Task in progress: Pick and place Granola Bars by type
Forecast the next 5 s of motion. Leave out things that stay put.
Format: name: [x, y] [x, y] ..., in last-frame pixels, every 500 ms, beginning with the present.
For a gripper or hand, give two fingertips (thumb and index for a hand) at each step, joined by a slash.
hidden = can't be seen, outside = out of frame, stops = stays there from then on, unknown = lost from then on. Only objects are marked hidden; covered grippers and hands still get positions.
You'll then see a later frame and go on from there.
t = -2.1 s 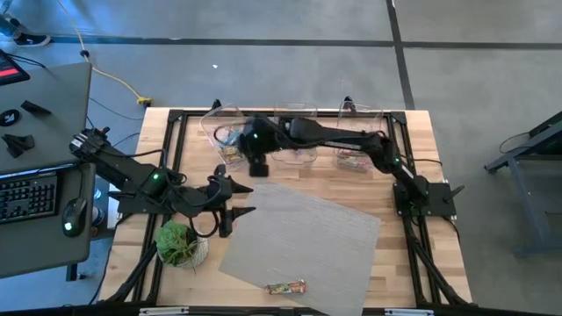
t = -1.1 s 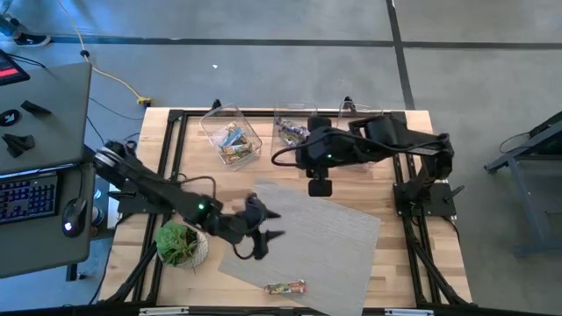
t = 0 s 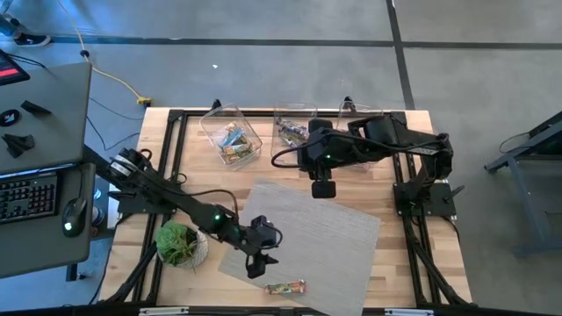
green and red wrapped granola bar: [285, 287] [285, 287] [285, 287] [285, 287] [287, 286] [290, 281] [306, 269] [339, 212] [351, 140] hidden [344, 140]
robot's left gripper: [278, 248]/[278, 262] [272, 274]/[264, 287] [268, 281]/[260, 294] [275, 287]/[266, 299] [277, 281]/[271, 290] [275, 281]/[275, 281] [300, 257]/[300, 257] [336, 200]/[336, 200] [349, 123]/[349, 123] [345, 130]/[345, 130] [342, 132]/[342, 132]
robot's right gripper: [302, 169]/[301, 158] [303, 169]/[302, 159] [303, 169]/[302, 159] [303, 169]/[302, 159] [303, 169]/[302, 159] [302, 169]/[302, 159] [308, 170]/[308, 160] [330, 168]/[330, 157] [347, 137]/[350, 127] [349, 134]/[354, 126] [369, 152]/[375, 145]

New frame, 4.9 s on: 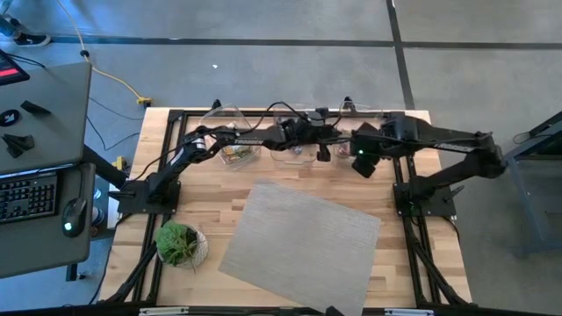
robot's left gripper: [342, 131]/[342, 131] [342, 132]/[342, 134] [344, 129]/[345, 138] [276, 124]/[277, 134] [230, 144]/[232, 153] [220, 149]/[223, 157] [217, 158]/[218, 166] [223, 164]/[224, 172] [225, 171]/[225, 179] stops
robot's right gripper: [366, 150]/[372, 143] [361, 159]/[367, 153] [356, 159]/[361, 152] [357, 152]/[362, 145] [350, 183]/[349, 174] [358, 189]/[356, 181] [358, 191]/[357, 182] [354, 194]/[353, 186] stops

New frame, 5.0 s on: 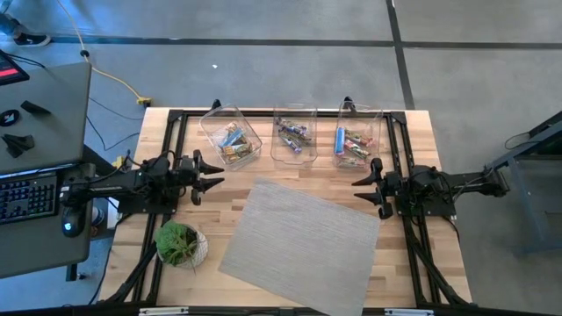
gloved human hand: outside outside outside outside outside outside [51, 226]/[68, 211] [55, 221]/[69, 207] [60, 215]/[71, 204] stops

